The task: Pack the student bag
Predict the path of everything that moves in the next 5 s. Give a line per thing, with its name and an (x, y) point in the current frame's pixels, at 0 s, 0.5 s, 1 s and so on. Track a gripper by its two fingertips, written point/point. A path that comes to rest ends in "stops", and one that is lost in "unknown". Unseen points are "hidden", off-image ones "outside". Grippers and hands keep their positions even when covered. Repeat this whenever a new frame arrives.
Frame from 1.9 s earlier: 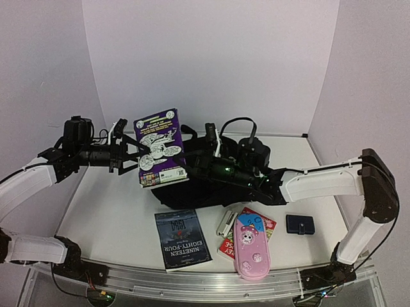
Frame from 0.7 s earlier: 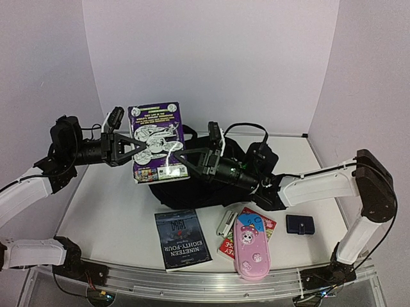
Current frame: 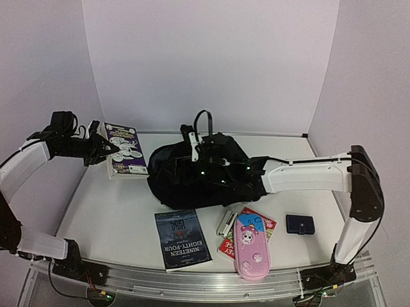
purple book: (124, 152) (120, 156) (124, 157) (148, 168) (159, 169) (172, 174) (189, 172) (202, 173) (204, 176) (206, 177) hidden
robot's left gripper: (116, 153)/(118, 150) (110, 157)/(113, 155) (114, 159)/(116, 156) (141, 170)/(143, 167) (150, 170)/(152, 167) (163, 173)/(164, 170) (184, 170)/(185, 166) (196, 175)/(197, 172) (191, 180)/(198, 172) (160, 172)/(174, 166) (141, 211)/(155, 202)
robot's right gripper: (163, 168)/(184, 163) (166, 193)/(178, 186) (176, 182)/(176, 182) (184, 148)/(185, 148) (180, 150)/(180, 150) (179, 151)/(179, 151) (176, 150)/(176, 150) (179, 154)/(179, 154) (186, 154)/(187, 154) (204, 152)/(205, 153) (183, 177)/(203, 177)

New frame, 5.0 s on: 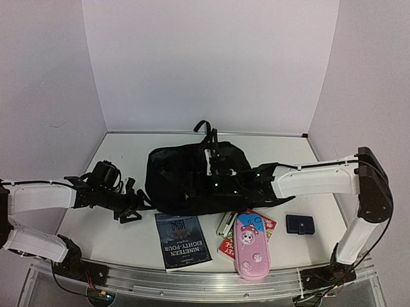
dark blue Nineteen Eighty-Four book: (183, 240) (183, 240) (183, 240) (178, 239) (154, 226) (151, 185) (160, 173) (163, 175) (168, 171) (167, 167) (165, 169)
robot's left gripper: (141, 217)/(155, 207) (150, 232)/(161, 222) (159, 233)/(168, 226) (160, 230)/(162, 228) (140, 215)/(143, 214) (134, 170)/(136, 169) (143, 160)/(145, 158) (142, 158)/(151, 151) (140, 159)/(151, 151) (154, 166)/(155, 158) (149, 160)/(149, 159)
robot's right gripper: (182, 184)/(201, 183) (191, 225)/(205, 226) (190, 232)/(203, 234) (185, 230)/(196, 234) (182, 215)/(199, 220) (177, 185)/(192, 188) (176, 178)/(177, 178) (177, 179)/(178, 179) (181, 174)/(182, 175) (182, 171)/(182, 171) (183, 174)/(184, 175)

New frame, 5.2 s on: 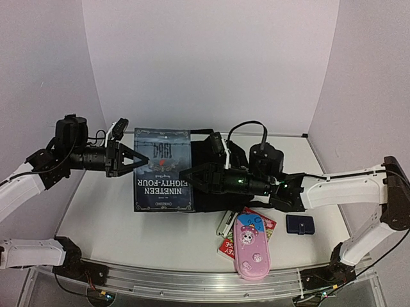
dark blue Nineteen Eighty-Four book: (163, 170) (126, 153) (118, 156) (122, 159) (138, 163) (159, 169) (163, 168) (170, 180) (184, 181) (191, 179) (197, 180)
robot's left gripper: (145, 161)/(146, 160) (111, 146)/(114, 144) (104, 151)/(107, 149) (109, 153)/(111, 152) (123, 158)/(125, 156) (145, 163)/(147, 159) (149, 154)/(150, 150) (156, 181)/(158, 177) (173, 174)/(174, 171) (176, 180)/(184, 172) (172, 186)/(180, 180)
robot's right gripper: (181, 174)/(189, 176) (163, 179)/(187, 171) (152, 191)/(174, 176) (162, 176)/(166, 174) (177, 156)/(177, 156) (177, 157)/(177, 157) (177, 159)/(178, 159) (183, 156)/(184, 156) (180, 157)/(180, 157) stops

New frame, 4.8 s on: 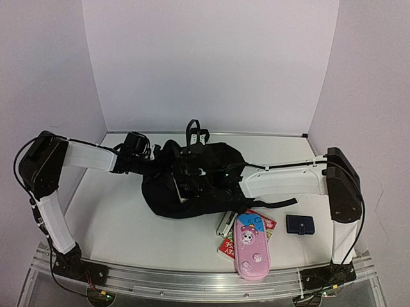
dark blue Nineteen Eighty-Four book: (193, 180) (200, 180) (205, 179) (207, 178) hidden hidden hidden hidden hidden hidden hidden
pink pencil case: (251, 246) (251, 246) (251, 246) (251, 246) (251, 246) (251, 246) (251, 246) (240, 247) (231, 242) (204, 216) (186, 211)
red Treehouse book: (247, 236) (247, 236) (247, 236) (247, 236) (247, 236) (247, 236) (247, 236) (242, 239) stops
white stapler: (227, 224) (227, 224) (227, 224) (227, 224) (227, 224) (227, 224) (227, 224) (222, 222) stops
robot's left gripper: (168, 179)/(180, 170) (180, 192)/(185, 189) (189, 185)/(195, 182) (146, 180)/(162, 174) (123, 181)/(142, 170) (128, 183)/(146, 171) (131, 180)/(148, 168) (131, 179)/(148, 167) (139, 173)/(152, 164) (174, 189)/(180, 190) (178, 203)/(182, 203)
robot's right gripper: (181, 159)/(181, 159) (181, 159)/(182, 159) (184, 160)/(185, 160) (183, 159)/(196, 159) (207, 167)/(234, 167) (251, 210)/(270, 217) (253, 234)/(268, 239) (245, 236)/(256, 241) (245, 233)/(246, 233) (212, 199)/(213, 199) (196, 214)/(197, 214)

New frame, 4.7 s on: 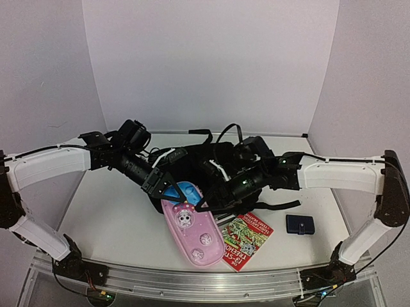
pink pencil case: (193, 224) (182, 202) (172, 180) (128, 151) (120, 147) (132, 150) (150, 153) (169, 156) hidden hidden hidden
robot's left gripper: (179, 198)/(184, 200) (179, 205)/(181, 205) (154, 165)/(156, 163) (99, 144)/(102, 140) (97, 145)/(100, 141) (97, 151)/(100, 146) (121, 163)/(124, 158) (141, 158)/(144, 153) (169, 152)/(172, 148) (182, 155)/(189, 149) (143, 156)/(158, 145)
robot's right gripper: (199, 209)/(200, 209) (196, 215)/(199, 214) (195, 178)/(213, 171) (158, 175)/(182, 164) (145, 183)/(162, 173) (164, 174)/(164, 174) (178, 141)/(179, 141) (175, 148)/(176, 148) (174, 148)/(175, 148) (178, 150)/(178, 150) (174, 154)/(191, 154)

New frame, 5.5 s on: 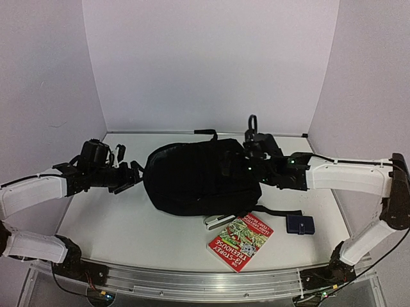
red Treehouse book: (240, 241) (240, 241) (227, 243) (213, 244) (203, 244) (195, 243) (190, 236) (187, 224) (192, 204) (197, 198) (198, 186)
white stapler: (219, 221) (219, 221) (218, 220) (216, 219) (215, 218) (213, 217) (212, 217) (211, 217) hidden hidden (211, 217)
robot's left gripper: (133, 183)/(148, 175) (147, 210)/(161, 205) (151, 218)/(165, 212) (149, 228)/(163, 221) (158, 244)/(170, 239) (167, 242)/(177, 237) (168, 234)/(170, 233) (163, 215)/(165, 215) (167, 200)/(168, 200) (167, 191)/(172, 191) (165, 188)/(174, 187)
robot's right gripper: (220, 163)/(246, 168) (249, 206)/(269, 213) (246, 221)/(266, 226) (220, 243)/(240, 245) (217, 236)/(233, 239) (214, 236)/(224, 239) (210, 236)/(220, 240) (217, 205)/(233, 209) (219, 201)/(229, 203) (219, 188)/(220, 189) (222, 176)/(223, 177)

